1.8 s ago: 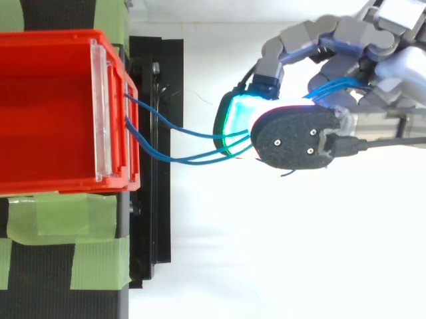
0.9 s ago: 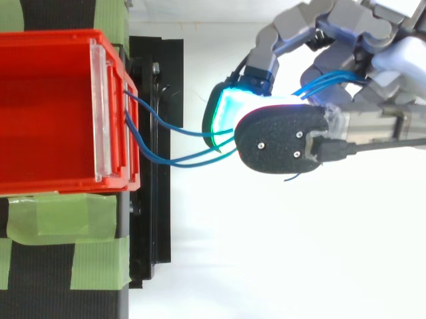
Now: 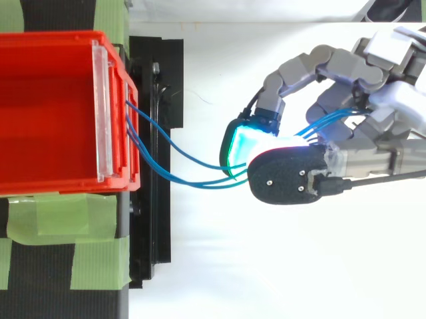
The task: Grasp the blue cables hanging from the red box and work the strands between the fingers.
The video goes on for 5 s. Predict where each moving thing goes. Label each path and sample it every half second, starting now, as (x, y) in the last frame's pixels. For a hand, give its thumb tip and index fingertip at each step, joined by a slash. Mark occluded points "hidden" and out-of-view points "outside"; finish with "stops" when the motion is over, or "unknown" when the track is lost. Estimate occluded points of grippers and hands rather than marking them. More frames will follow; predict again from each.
blue cables: (241, 168) (238, 152) (238, 163) (238, 168) (238, 167) (239, 168) (240, 167) (241, 166) stops
robot hand: (250, 168)/(236, 170) (248, 150)/(230, 156) (246, 165)/(234, 163) (246, 173)/(238, 166) (246, 171)/(239, 165) (246, 173)/(240, 165) (247, 173)/(238, 163) (247, 172)/(234, 157) (246, 172)/(235, 156) (246, 174)/(235, 155) (248, 177)/(233, 155)

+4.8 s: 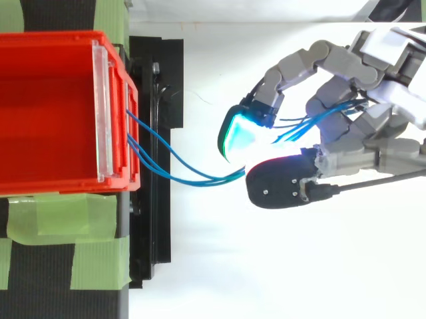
blue cables: (242, 166) (244, 164) (245, 161) (246, 159) (245, 159) (246, 165) (245, 137) (246, 122) (246, 114) stops
robot hand: (248, 175)/(234, 156) (248, 178)/(232, 154) (249, 181)/(229, 153) (249, 184)/(226, 151) (256, 199)/(230, 156) (262, 206)/(238, 164) (251, 157)/(241, 132) (243, 140)/(231, 115) (239, 132)/(227, 108) (239, 129)/(225, 105) (240, 130)/(224, 108)

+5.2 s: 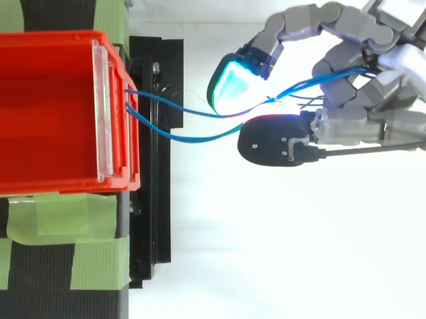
blue cables: (245, 116) (244, 116) (243, 117) (242, 120) stops
robot hand: (240, 132)/(223, 111) (241, 131)/(222, 112) (242, 131)/(222, 113) (245, 139)/(225, 119) (249, 148)/(229, 125) (246, 143)/(228, 120) (244, 137)/(226, 114) (243, 136)/(225, 115) (243, 138)/(224, 117) stops

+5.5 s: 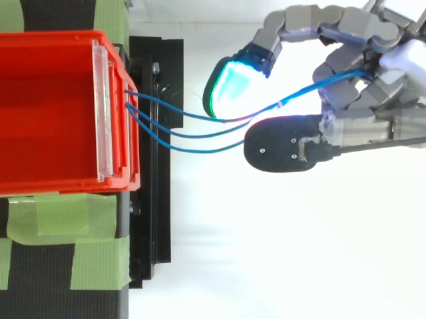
blue cables: (240, 123) (241, 132) (243, 139) (244, 141) (244, 143) (245, 151) (245, 165) (245, 176) (244, 186) (245, 201) (247, 214)
robot hand: (246, 136)/(220, 117) (259, 145)/(229, 128) (266, 153)/(234, 135) (262, 160)/(235, 135) (259, 168)/(235, 136) (254, 176)/(235, 144) (250, 187)/(233, 160) (249, 200)/(229, 173) (249, 218)/(223, 188) (250, 235)/(223, 205) (250, 248)/(224, 220)

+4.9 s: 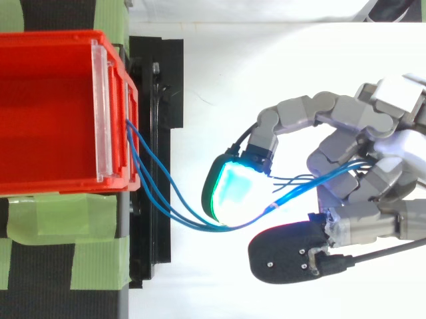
blue cables: (246, 214) (248, 213) (248, 217) (249, 217) (251, 215) (251, 215) (252, 216) (252, 221) (257, 235) (256, 230) (254, 227)
robot hand: (250, 249)/(224, 220) (249, 246)/(223, 218) (266, 263)/(231, 223) (280, 277)/(239, 223) (280, 275)/(245, 220) (266, 257)/(245, 219) (261, 252)/(246, 220) (277, 271)/(250, 225) (289, 290)/(271, 240) (270, 275)/(264, 235) (266, 265)/(256, 232)

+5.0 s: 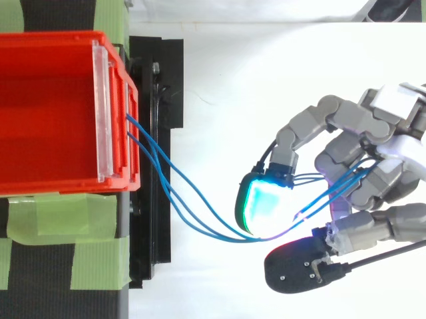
blue cables: (254, 227) (252, 221) (253, 226) (254, 227) (254, 227) (253, 223) (252, 218) (252, 219) (252, 217) (252, 215) (252, 212)
robot hand: (266, 265)/(256, 232) (276, 273)/(251, 226) (289, 278)/(255, 232) (287, 283)/(260, 233) (285, 280)/(259, 232) (289, 284)/(255, 229) (263, 256)/(250, 223) (266, 261)/(250, 223) (261, 253)/(249, 220) (260, 249)/(248, 218) (259, 246)/(246, 215)

